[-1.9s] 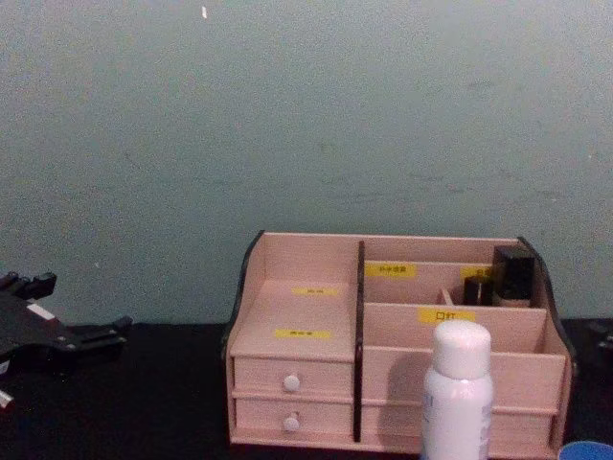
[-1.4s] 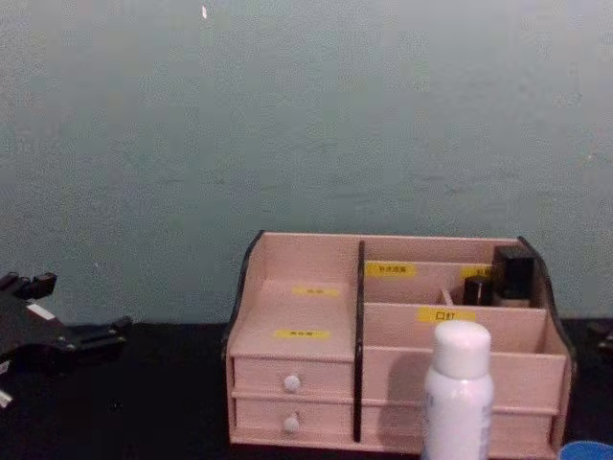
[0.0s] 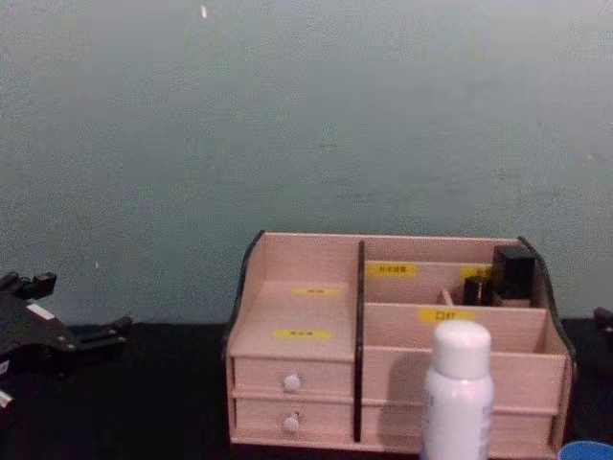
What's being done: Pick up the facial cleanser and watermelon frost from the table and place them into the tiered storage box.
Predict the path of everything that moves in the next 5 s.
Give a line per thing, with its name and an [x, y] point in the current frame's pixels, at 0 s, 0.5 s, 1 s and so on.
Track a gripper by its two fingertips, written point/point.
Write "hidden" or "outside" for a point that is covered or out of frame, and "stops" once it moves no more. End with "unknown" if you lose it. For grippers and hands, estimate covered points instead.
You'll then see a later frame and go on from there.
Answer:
right gripper: [597, 317]/[611, 278] [600, 325]/[611, 281] [577, 370]/[611, 306] [525, 421]/[572, 346] [471, 442]/[517, 372] [440, 438]/[484, 373] [430, 437]/[474, 374] [419, 435]/[464, 375] [413, 433]/[458, 375] [418, 424]/[453, 382] [420, 422]/[452, 383]

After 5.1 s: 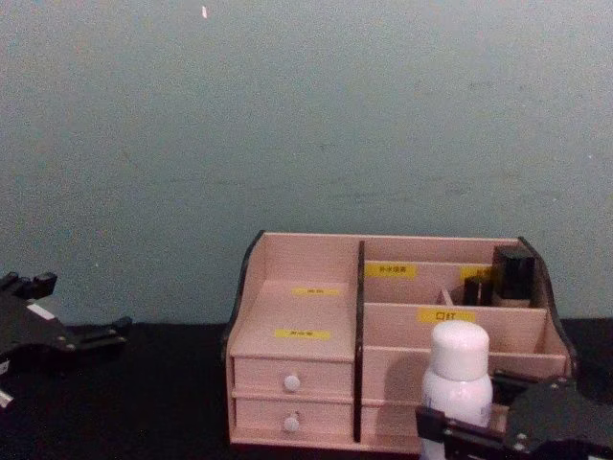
white spray bottle: [456, 408] [460, 391] [462, 304] [451, 241] [431, 223] [422, 227] [421, 243] [420, 260] [419, 263] [419, 266] [419, 268]
right gripper: [420, 422]/[452, 383] [424, 396]/[458, 360] [429, 297]/[465, 270] [420, 228]/[457, 209] [401, 211]/[436, 196] [393, 215]/[427, 202] [391, 234]/[425, 220] [390, 252]/[422, 238] [387, 252]/[427, 234] [384, 253]/[432, 231] [392, 251]/[446, 225]

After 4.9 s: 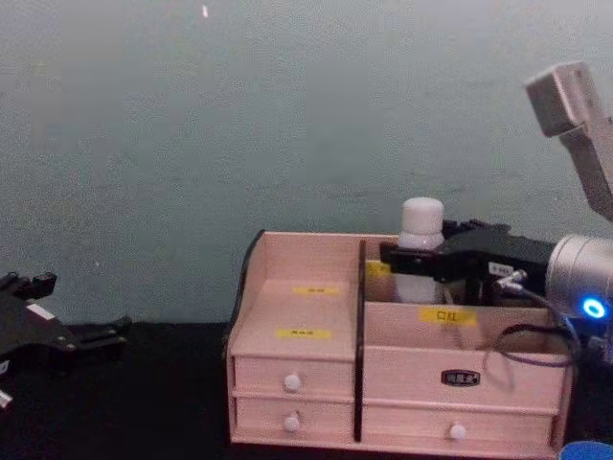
right gripper: [382, 253]/[436, 228] [429, 242]/[485, 214] [488, 294]/[537, 256] [556, 389]/[591, 337] outside outside outside outside outside outside outside

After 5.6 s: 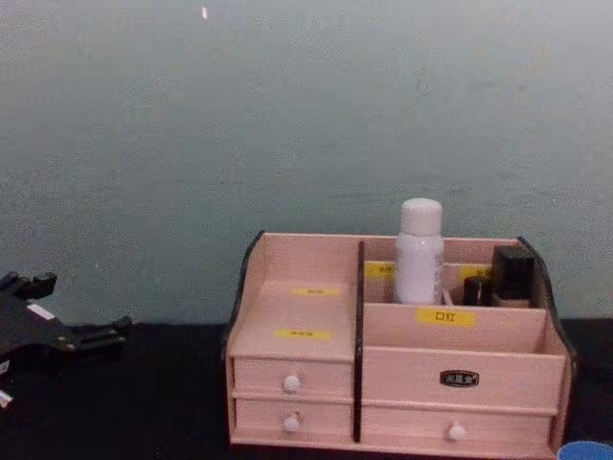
clear jar with blue lid: [584, 456] [581, 456] [572, 455] [520, 436] [440, 380] [380, 316] [343, 274] [322, 270] [316, 278] [310, 287] [308, 290]
right gripper: outside outside [556, 458]/[581, 435] [508, 439]/[538, 398] [422, 373]/[456, 334] [358, 305]/[393, 275] [316, 261]/[352, 238] [294, 256]/[333, 237] [288, 264]/[327, 246] [282, 272]/[321, 256] [278, 273]/[328, 254]

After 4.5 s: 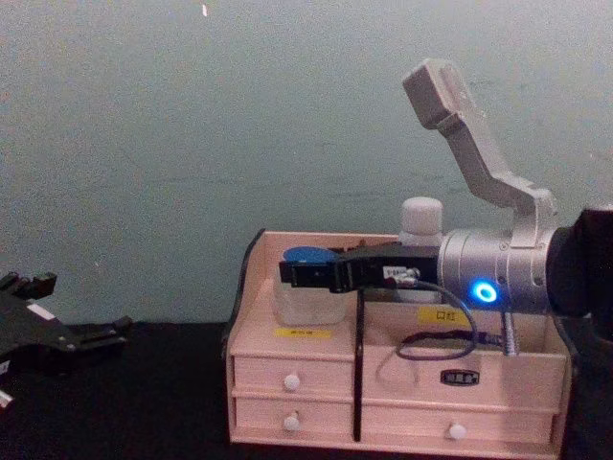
right gripper: [282, 272]/[321, 256] [278, 273]/[328, 254] [283, 271]/[342, 250] [325, 259]/[381, 233] [457, 299]/[512, 261] outside [605, 343]/[611, 297] stops

